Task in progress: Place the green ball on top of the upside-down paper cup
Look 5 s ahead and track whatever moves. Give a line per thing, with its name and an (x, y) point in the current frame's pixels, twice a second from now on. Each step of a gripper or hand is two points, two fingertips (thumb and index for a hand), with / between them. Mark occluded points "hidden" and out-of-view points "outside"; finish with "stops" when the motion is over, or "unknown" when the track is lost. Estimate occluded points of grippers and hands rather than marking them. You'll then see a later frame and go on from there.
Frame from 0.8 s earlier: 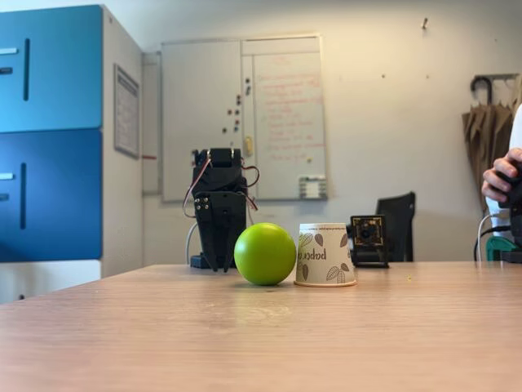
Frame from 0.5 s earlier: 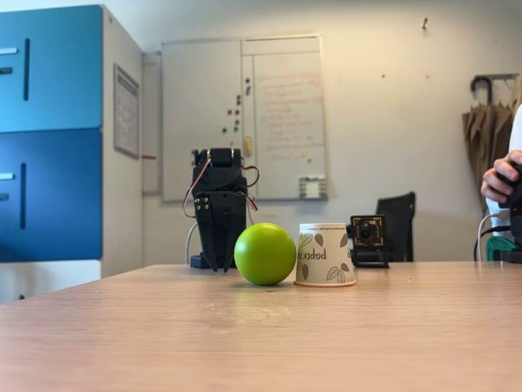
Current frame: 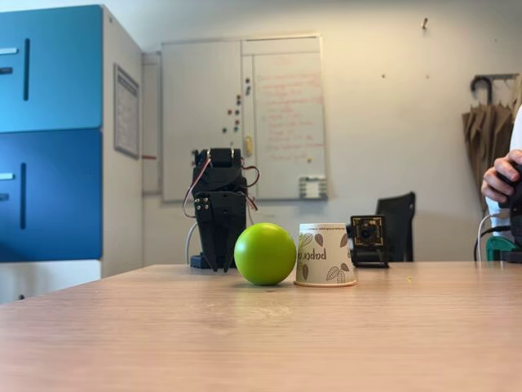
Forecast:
black robot gripper: (215, 271)/(226, 272) (215, 271)/(226, 272) (215, 271)/(226, 272) (215, 271)/(226, 272) (215, 271)/(226, 272) (215, 261)/(225, 261) (209, 215)/(222, 216) (225, 206)/(235, 208) (246, 209)/(253, 211) (268, 211)/(271, 214) (267, 226)/(270, 229)
human hand: (520, 163)/(517, 178) (520, 163)/(517, 178) (520, 162)/(518, 178) (520, 161)/(519, 177) (520, 161)/(520, 177) (520, 146)/(520, 161) (520, 116)/(520, 131) outside outside outside outside

